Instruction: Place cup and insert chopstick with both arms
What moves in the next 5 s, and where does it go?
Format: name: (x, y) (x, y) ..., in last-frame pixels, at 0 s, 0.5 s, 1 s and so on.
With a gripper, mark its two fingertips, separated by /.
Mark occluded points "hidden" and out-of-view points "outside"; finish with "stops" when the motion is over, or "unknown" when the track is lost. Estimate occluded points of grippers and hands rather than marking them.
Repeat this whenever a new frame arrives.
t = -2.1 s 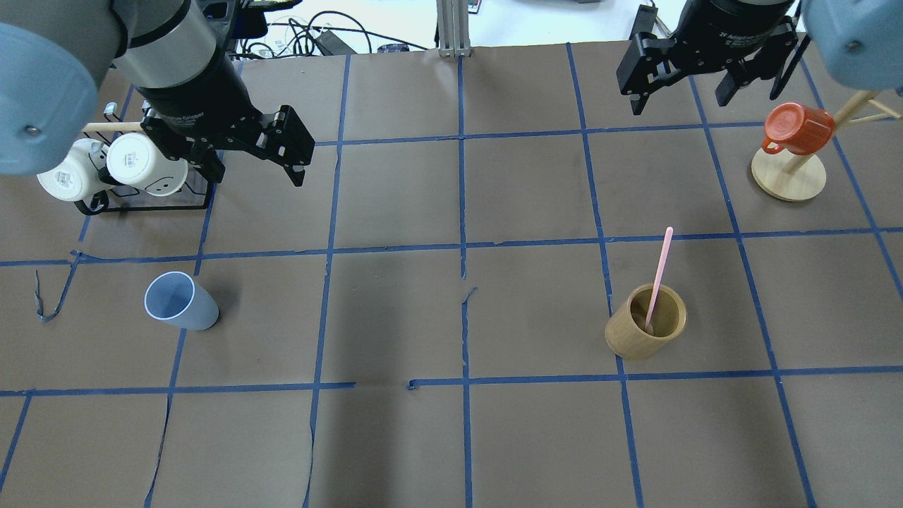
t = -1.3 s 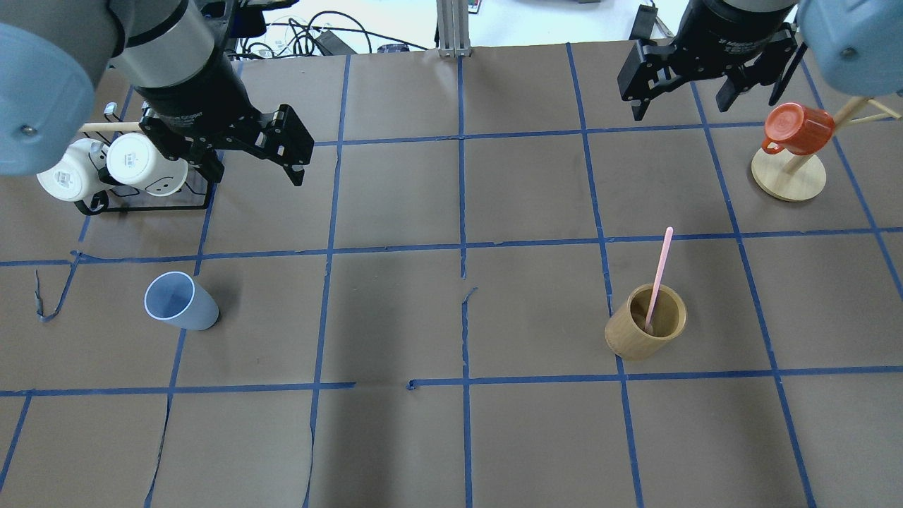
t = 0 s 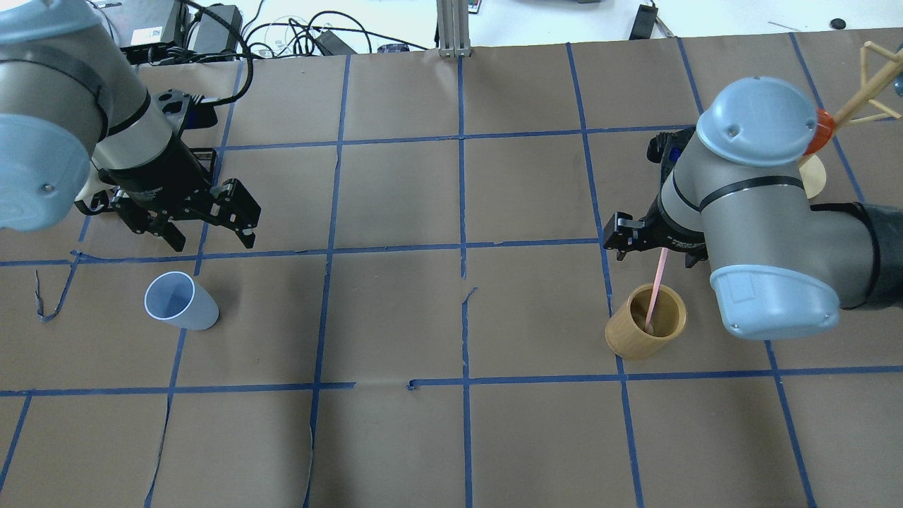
light blue cup: (182, 302) (182, 302) (181, 306) (179, 312) (211, 286) (268, 247) (357, 216) (440, 191) (461, 193) (468, 190) (468, 190)
pink chopstick: (656, 285) (656, 285) (655, 286) (653, 288) (670, 269) (700, 236) (649, 181) (592, 129) (578, 127) (576, 128) (544, 124)
robot's left gripper: (185, 248)/(248, 245) (161, 296)/(215, 295) (174, 305)/(218, 305) (197, 315)/(201, 315) (205, 289)/(209, 289) (286, 240)/(289, 240) (387, 200)/(390, 199) (462, 181)/(464, 179) (475, 185)/(483, 181) (450, 175)/(494, 155) (376, 148)/(435, 131)
robot's right gripper: (623, 254)/(686, 261) (642, 252)/(687, 258) (653, 253)/(678, 257) (661, 252)/(667, 253) (670, 240)/(676, 241) (713, 177)/(721, 178) (701, 100)/(710, 100) (600, 68)/(607, 69) (587, 68)/(594, 68) (585, 69)/(592, 69) (566, 65)/(572, 65)

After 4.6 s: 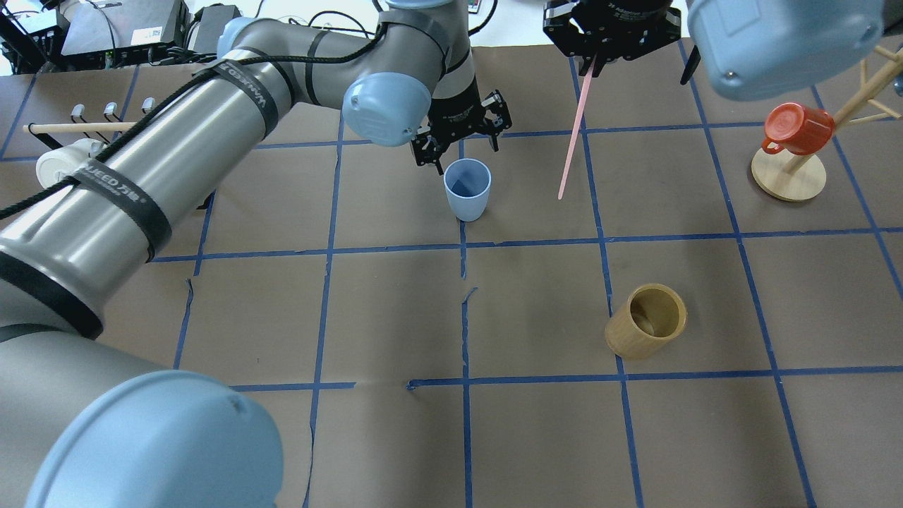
pink chopstick: (576, 128) (539, 123) (500, 119) (475, 140) (468, 161) (471, 170) (476, 164) (478, 166) (481, 166) (483, 159) (484, 158)
robot's left gripper: (443, 170)/(490, 149) (361, 145)/(422, 130) (257, 151)/(330, 144) (219, 164)/(294, 159) (211, 160)/(286, 154) stops
robot's right gripper: (584, 69)/(591, 69) (558, 65)/(564, 66) (505, 66)/(511, 67) (476, 86)/(482, 87) (474, 132)/(479, 132) (476, 128)/(481, 129) (481, 120)/(486, 121) (483, 128)/(488, 129) (483, 133)/(493, 135) (458, 99)/(508, 106) (518, 79)/(577, 78)

